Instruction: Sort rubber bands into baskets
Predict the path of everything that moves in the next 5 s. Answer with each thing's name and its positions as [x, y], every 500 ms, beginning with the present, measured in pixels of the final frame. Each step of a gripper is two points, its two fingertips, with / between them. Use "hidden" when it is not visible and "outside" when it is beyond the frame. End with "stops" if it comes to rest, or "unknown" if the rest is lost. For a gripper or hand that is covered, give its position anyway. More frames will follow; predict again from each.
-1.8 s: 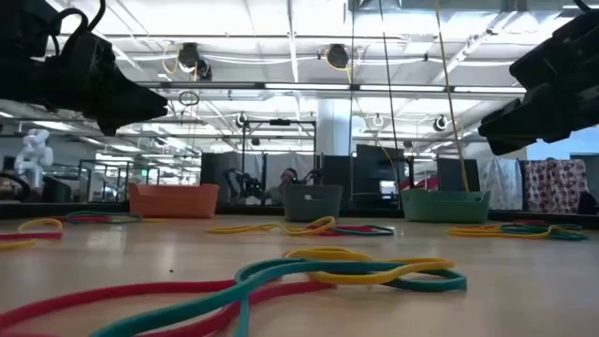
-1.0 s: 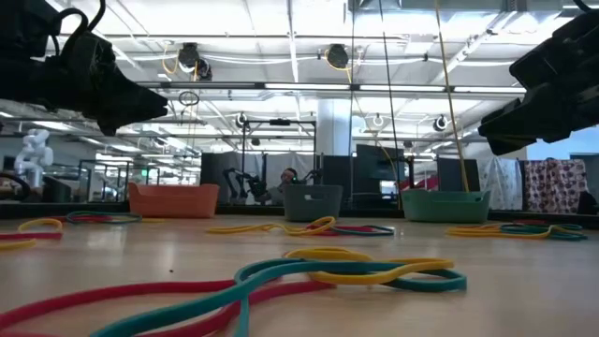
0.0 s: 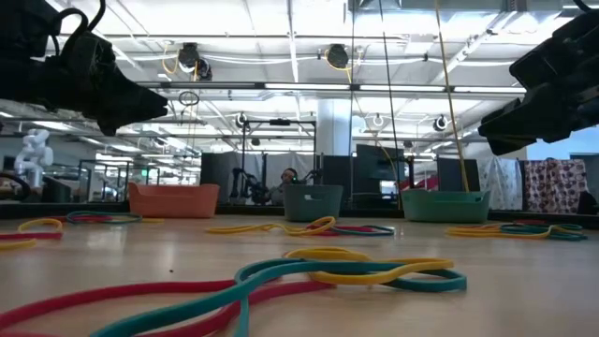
robot's left gripper: [166, 116]/[166, 107] [166, 116]/[166, 108] [166, 116]/[166, 108] [166, 116]/[166, 107] [167, 111]/[167, 101] [168, 87]/[163, 71] [179, 70]/[169, 57] [201, 90]/[193, 83] [191, 150]/[183, 144] [202, 145]/[195, 139] [199, 157]/[191, 151]
robot's right gripper: [480, 133]/[480, 133] [480, 133]/[480, 133] [480, 133]/[480, 133] [480, 133]/[480, 133] [478, 128]/[478, 128] [463, 50]/[463, 50] [448, 75]/[448, 75] [477, 91]/[477, 91] [503, 155]/[504, 156] [549, 198]/[554, 198] [563, 214]/[566, 211]

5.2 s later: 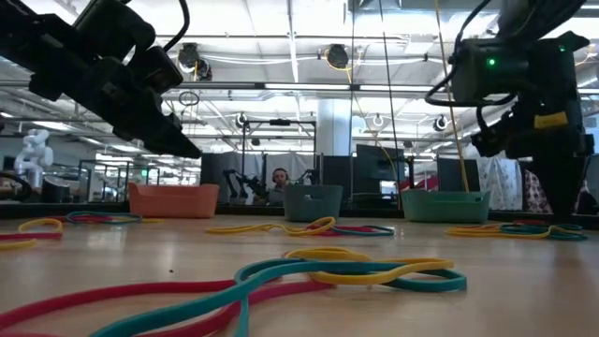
teal rubber band: [547, 230] [547, 230] [477, 190] [408, 150] [346, 125] [320, 161] [316, 187] [316, 191] hidden hidden hidden
robot's left gripper: [200, 156]/[193, 149] [202, 154]/[194, 148] [206, 148]/[198, 141] [206, 148]/[198, 142] [206, 147]/[199, 141] [217, 136]/[212, 132] [204, 131]/[203, 131] [204, 116]/[202, 115] [199, 126]/[197, 126] [186, 145]/[184, 144] [180, 153]/[178, 151]
robot's right gripper: [568, 219]/[571, 217] [581, 234]/[583, 233] [554, 217]/[554, 217] [439, 126]/[440, 126] [340, 80]/[340, 80] [311, 139]/[311, 139] [312, 167]/[313, 166] [307, 161]/[311, 160] [296, 135]/[301, 135] [277, 114]/[279, 117] [332, 154]/[322, 158]

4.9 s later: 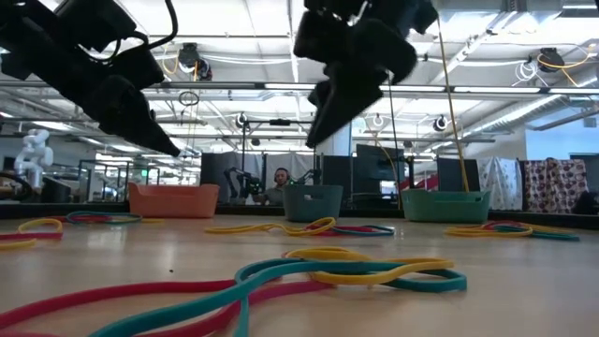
teal rubber band: [361, 230] [361, 230] [361, 230] [361, 230] [361, 230] [361, 231] [359, 216] [348, 182] [314, 131] [312, 140] [308, 169]
robot's left gripper: [179, 154]/[178, 152] [181, 151]/[180, 150] [183, 149]/[181, 148] [183, 149]/[181, 148] [183, 149]/[181, 148] [183, 150]/[181, 148] [183, 150]/[181, 148] [183, 149]/[181, 148] [183, 150]/[181, 148] [184, 148]/[182, 146] [203, 117]/[203, 114]
robot's right gripper: [320, 143]/[313, 148] [354, 176]/[341, 178] [369, 206]/[353, 205] [364, 218]/[347, 215] [367, 221]/[350, 220] [367, 249]/[351, 246] [346, 233]/[346, 233] [335, 136]/[335, 136] [301, 80]/[301, 80] [304, 97]/[304, 97] [300, 133]/[300, 133]

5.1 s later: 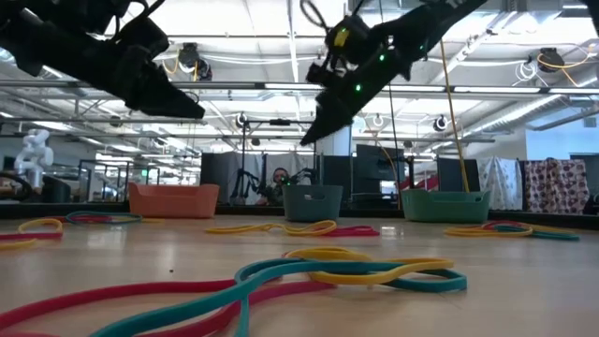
teal rubber band: [536, 233] [536, 233] [536, 233] [536, 233] [536, 233] [536, 233] [536, 233] [536, 233] [537, 233] [524, 230] [444, 211]
robot's left gripper: [204, 115]/[204, 112] [200, 101]/[201, 98] [197, 111]/[198, 110] [197, 112]/[197, 111] [198, 95]/[191, 89] [197, 97]/[191, 91] [198, 97]/[191, 91] [201, 94]/[194, 87] [227, 125]/[223, 120] [242, 147]/[239, 145] [243, 148]/[240, 146]
robot's right gripper: [301, 146]/[301, 146] [302, 154]/[303, 153] [371, 153]/[371, 154] [433, 154]/[429, 158] [397, 130]/[381, 138] [493, 185]/[483, 185] [534, 224]/[531, 221] [515, 224]/[513, 223] [507, 227]/[505, 226] [510, 235]/[509, 235] [428, 190]/[428, 190]

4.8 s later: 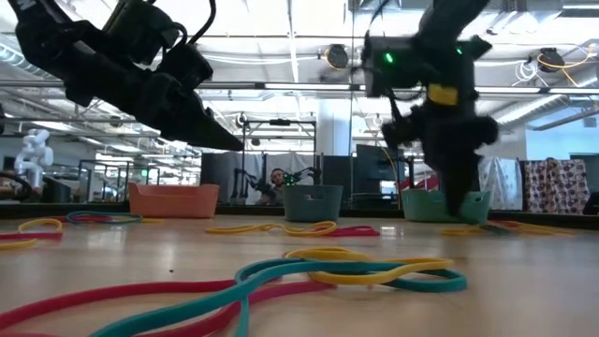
teal rubber band: [478, 223] [392, 194] [342, 181] [313, 180] [313, 190] hidden hidden hidden hidden hidden hidden
robot's left gripper: [243, 148]/[240, 146] [243, 148]/[240, 146] [237, 161]/[233, 163] [212, 160]/[210, 165] [213, 151]/[212, 156] [216, 148]/[214, 154] [221, 143]/[216, 144] [204, 135]/[193, 126] [137, 67]/[92, 38] [126, 82]/[76, 54] [135, 98]/[89, 76]
robot's right gripper: [450, 212]/[450, 212] [383, 161]/[383, 161] [308, 130]/[308, 130] [306, 158]/[306, 158] [306, 161]/[308, 162] [304, 123]/[305, 131] [339, 48]/[338, 75] outside/[452, 9] outside outside outside

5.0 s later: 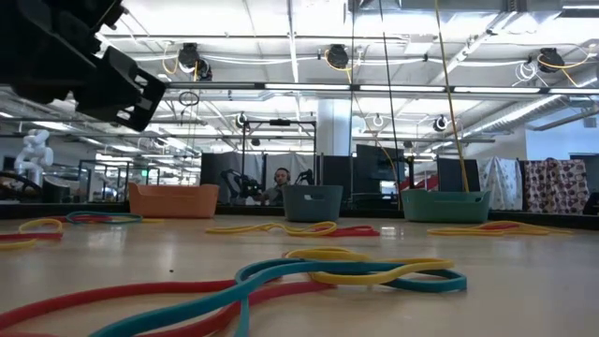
teal rubber band: hidden hidden hidden hidden [461, 101] [386, 122] [327, 155] [310, 186] hidden hidden hidden
robot's left gripper: [135, 98]/[89, 76] [135, 107]/[93, 83] [132, 108]/[89, 84] [157, 109]/[124, 90] [151, 119]/[118, 100] [168, 126]/[146, 122] [159, 133]/[153, 135] [163, 120]/[166, 119] [170, 143]/[172, 141] [171, 146]/[172, 139] [149, 117]/[134, 99]
robot's right gripper: outside outside outside outside [536, 34]/[536, 34] [387, 86]/[387, 86] [319, 115]/[319, 115] [302, 168]/[302, 168] [303, 179]/[304, 179] [303, 163]/[307, 164] [250, 107]/[253, 113]

